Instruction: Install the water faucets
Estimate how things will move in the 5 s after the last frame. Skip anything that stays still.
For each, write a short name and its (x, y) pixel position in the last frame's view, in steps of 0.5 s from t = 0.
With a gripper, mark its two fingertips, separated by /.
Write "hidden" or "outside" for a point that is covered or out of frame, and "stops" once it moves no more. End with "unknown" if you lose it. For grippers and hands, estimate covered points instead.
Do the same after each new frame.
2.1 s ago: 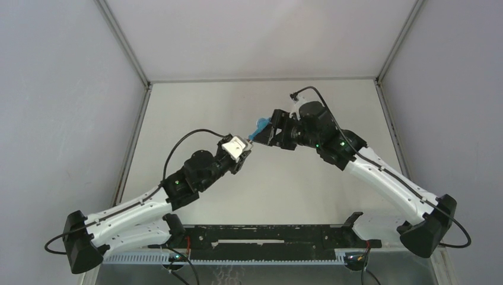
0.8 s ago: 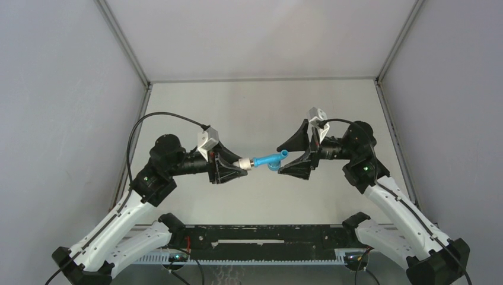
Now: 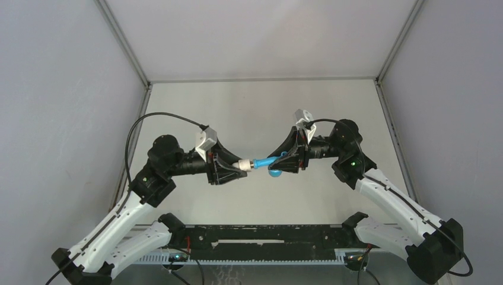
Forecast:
blue plastic faucet: (272, 163) (272, 163) (272, 153) (267, 147) (266, 144) (269, 141) (273, 138) (274, 139) (272, 141) (271, 141) (265, 142)
white pipe elbow fitting: (244, 165) (243, 163) (245, 155) (245, 148) (243, 144) (245, 138) (246, 134) (245, 134) (243, 138) (242, 139) (238, 143)
robot's left gripper: (246, 163)/(247, 171) (244, 160)/(246, 170) (246, 152)/(250, 162) (241, 142)/(245, 150) (240, 139)/(252, 159) (218, 127)/(237, 145) (233, 137)/(239, 130) (241, 136)/(242, 132) (247, 142)/(248, 140) (247, 139)/(247, 139) (241, 147)/(246, 153)
robot's right gripper: (268, 166)/(267, 158) (267, 164)/(266, 160) (266, 147)/(266, 150) (263, 142)/(264, 146) (263, 139)/(264, 143) (268, 135)/(269, 138) (273, 132)/(274, 132) (271, 135)/(271, 134) (267, 138)/(267, 138) (267, 139)/(267, 139) (265, 136)/(266, 145)

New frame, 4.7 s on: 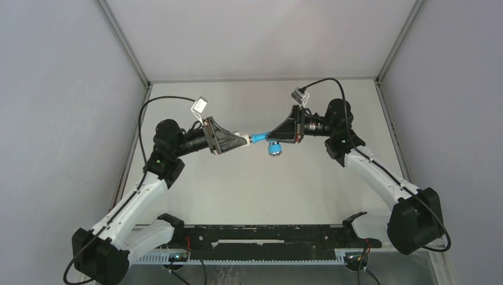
blue plastic faucet: (270, 140) (263, 143) (260, 135) (261, 139) (267, 151) (269, 147) (268, 152) (264, 158) (264, 161) (265, 159) (268, 148)
white pipe elbow fitting: (241, 139) (236, 144) (235, 140) (237, 144) (241, 152) (243, 147) (242, 152) (241, 156) (240, 149) (241, 143) (241, 134)
robot's left gripper: (245, 139)/(246, 140) (239, 147)/(244, 153) (236, 137)/(240, 140) (237, 144)/(241, 147) (243, 154)/(246, 157) (244, 147)/(247, 147) (243, 154)/(245, 153) (242, 156)/(244, 156) (243, 152)/(244, 156) (245, 147)/(245, 153) (245, 133)/(246, 138)
robot's right gripper: (266, 137)/(266, 138) (265, 131)/(266, 146) (266, 139)/(269, 152) (255, 137)/(257, 148) (259, 132)/(262, 136) (270, 167)/(284, 140) (262, 158)/(269, 141) (262, 160)/(263, 156) (263, 162)/(265, 157) (262, 165)/(262, 164) (276, 143)/(278, 146)

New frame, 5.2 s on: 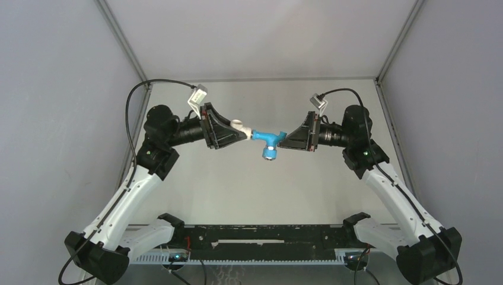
blue plastic faucet: (270, 142) (270, 132) (269, 138) (268, 154) (267, 157) (265, 158) (265, 153) (265, 146) stops
white pipe elbow fitting: (241, 129) (241, 124) (243, 132) (246, 144) (247, 141) (248, 140) (247, 136) (244, 129) (244, 131) (246, 130) (247, 127)
robot's left gripper: (244, 129)/(246, 134) (245, 123)/(247, 126) (247, 131)/(249, 134) (247, 145)/(250, 148) (249, 141)/(251, 145) (249, 140)/(251, 143) (248, 135)/(251, 137) (245, 132)/(249, 130) (244, 133)/(249, 131) (246, 133)/(250, 132) (251, 127)/(253, 128)
robot's right gripper: (278, 143)/(282, 144) (269, 150)/(268, 147) (266, 140)/(266, 135) (276, 152)/(282, 131) (269, 155)/(279, 144) (271, 153)/(279, 146) (275, 157)/(289, 143) (257, 172)/(273, 150) (261, 154)/(269, 143) (265, 148)/(269, 144) (268, 152)/(269, 148)

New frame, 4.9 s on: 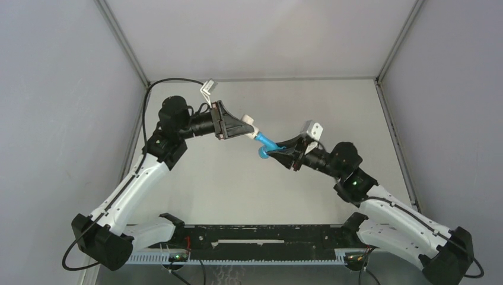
blue plastic faucet: (267, 146) (261, 147) (261, 147) (259, 140) (258, 141) (257, 141) (255, 142) (261, 134) (260, 134) (259, 139) (255, 138)
white pipe elbow fitting: (249, 127) (242, 126) (241, 125) (238, 118) (239, 120) (240, 120) (240, 120) (241, 115) (236, 119) stops
robot's left gripper: (250, 127)/(253, 128) (245, 125)/(247, 129) (244, 128)/(247, 130) (239, 118)/(243, 117) (240, 122)/(243, 119) (240, 123)/(244, 120) (241, 123)/(244, 121) (243, 114)/(245, 113) (238, 118)/(240, 120) (239, 121)/(241, 125) (236, 120)/(240, 117)
robot's right gripper: (269, 150)/(271, 145) (263, 151)/(261, 152) (269, 137)/(268, 146) (275, 158)/(291, 143) (268, 167)/(283, 145) (259, 156)/(266, 142) (259, 142)/(262, 138) (262, 138)/(266, 132) (258, 143)/(257, 142) (269, 139)/(270, 144) (260, 163)/(278, 140)

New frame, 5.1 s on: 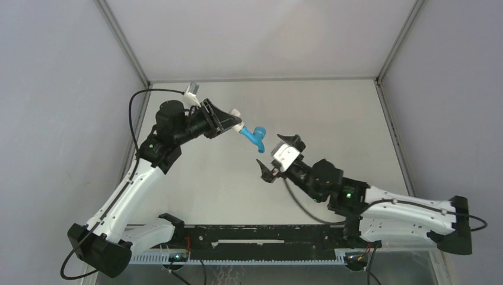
white pipe elbow fitting: (237, 120) (237, 123) (238, 120) (239, 115) (234, 113) (226, 113) (226, 112) (230, 114) (231, 114) (232, 112) (231, 116)
robot's left gripper: (236, 122)/(240, 119) (235, 125)/(240, 122) (236, 123)/(240, 119) (240, 116)/(244, 114) (234, 113)/(237, 113) (227, 113)/(231, 112) (227, 114)/(230, 112) (231, 116)/(235, 114) (231, 116)/(235, 115) (233, 113)/(237, 113) (230, 116)/(234, 118)
robot's right gripper: (257, 159)/(276, 136) (252, 148)/(261, 135) (255, 139)/(259, 135) (258, 139)/(260, 136) (259, 137)/(255, 142) (261, 152)/(275, 138) (252, 160)/(265, 140) (245, 140)/(255, 131) (245, 136)/(253, 129) (252, 136)/(252, 131) (253, 136)/(251, 145)

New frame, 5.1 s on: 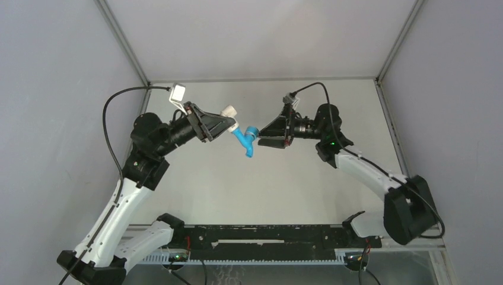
robot's right gripper: (258, 134)/(258, 141) (250, 162)/(267, 140) (239, 155)/(256, 136) (243, 144)/(248, 140) (246, 141)/(248, 138) (254, 146)/(248, 147) (260, 147)/(273, 134) (248, 161)/(259, 141) (243, 143)/(250, 135) (248, 132)/(250, 131) (246, 134)/(248, 132)

